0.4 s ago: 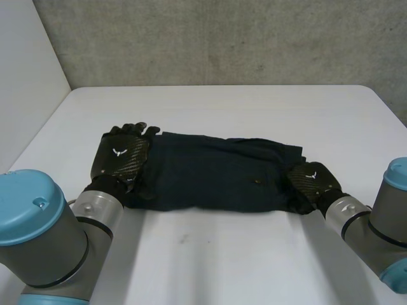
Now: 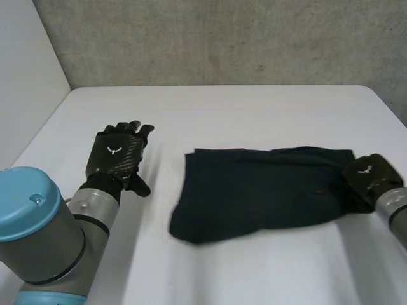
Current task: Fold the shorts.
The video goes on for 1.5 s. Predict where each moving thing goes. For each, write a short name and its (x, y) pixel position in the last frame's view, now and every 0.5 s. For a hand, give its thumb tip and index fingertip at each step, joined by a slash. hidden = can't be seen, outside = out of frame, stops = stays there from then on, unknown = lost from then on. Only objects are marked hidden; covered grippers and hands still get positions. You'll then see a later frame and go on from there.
dark shorts: (262, 190) (235, 184) (226, 201) (229, 203)
left robot hand: (147, 193)/(151, 128) (145, 191)/(148, 125) (185, 163)/(194, 93) (189, 192)/(202, 139)
right robot hand: (346, 205)/(335, 186) (189, 214)/(181, 201) (244, 165)/(225, 110) (264, 185)/(243, 132)

